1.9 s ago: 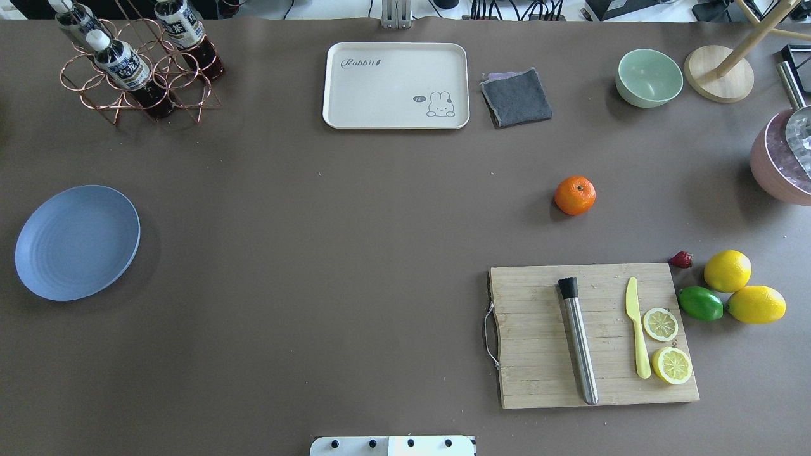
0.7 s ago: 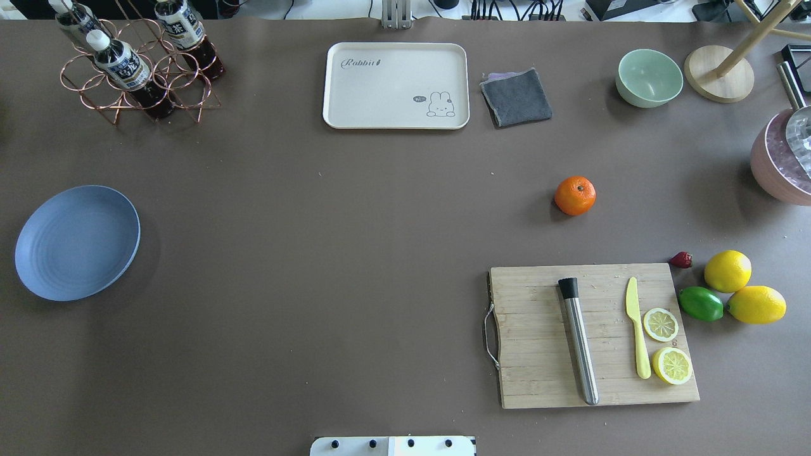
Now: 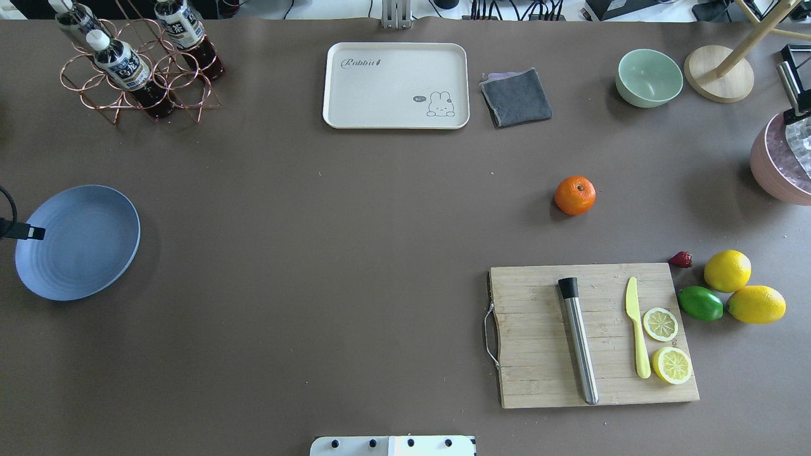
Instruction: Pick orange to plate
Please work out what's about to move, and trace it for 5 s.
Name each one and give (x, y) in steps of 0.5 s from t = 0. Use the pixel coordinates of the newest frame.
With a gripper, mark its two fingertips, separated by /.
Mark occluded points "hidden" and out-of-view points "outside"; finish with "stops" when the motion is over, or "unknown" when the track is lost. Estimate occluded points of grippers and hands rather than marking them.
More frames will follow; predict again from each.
blue plate: (77, 242) (77, 242) (82, 233) (87, 223) (171, 197) (275, 200) (353, 209) (388, 236) (392, 248) stops
robot's left gripper: (6, 229)/(42, 234) (19, 241)/(43, 246) (33, 252)/(36, 253) (35, 223)/(37, 223) (109, 195)/(111, 194) (236, 202)/(237, 201) (297, 210)/(299, 209) (331, 238)/(333, 238) (333, 250)/(336, 249) (322, 250)/(347, 248) (310, 248)/(353, 244)
robot's right gripper: (790, 119)/outside (779, 117)/outside (777, 117)/outside (764, 110)/outside (697, 119)/(746, 121) (617, 143)/(664, 141) (563, 163)/(608, 161) (555, 174)/(599, 171) (556, 181)/(600, 179) (550, 193)/(594, 191) (549, 187)/(584, 186)

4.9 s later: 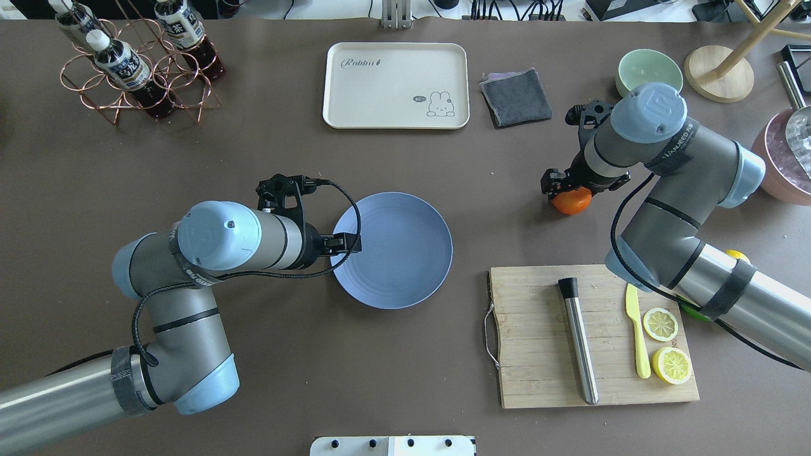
orange: (572, 195) (534, 186) (486, 195) (424, 234) (403, 248) (394, 250) stops
robot's left gripper: (311, 250)/(354, 246) (286, 223)/(330, 225) (193, 179)/(238, 187) (124, 169)/(171, 175) (49, 168)/(98, 170) outside/(43, 164) outside/(32, 167) outside/(11, 167) outside outside outside
robot's right gripper: (550, 193)/(588, 191) (532, 169)/(569, 170) (463, 190)/(502, 191) (400, 233)/(440, 233) (382, 247)/(420, 246) (374, 249)/(412, 247) (366, 246)/(413, 244) (373, 223)/(425, 223) (485, 168)/(544, 170) (673, 130)/(734, 126) outside

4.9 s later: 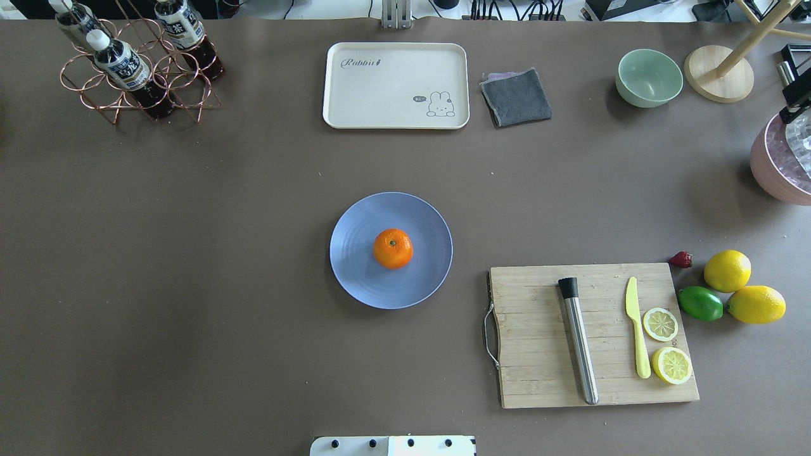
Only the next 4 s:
robot's right gripper: (789, 120)/outside outside outside stops

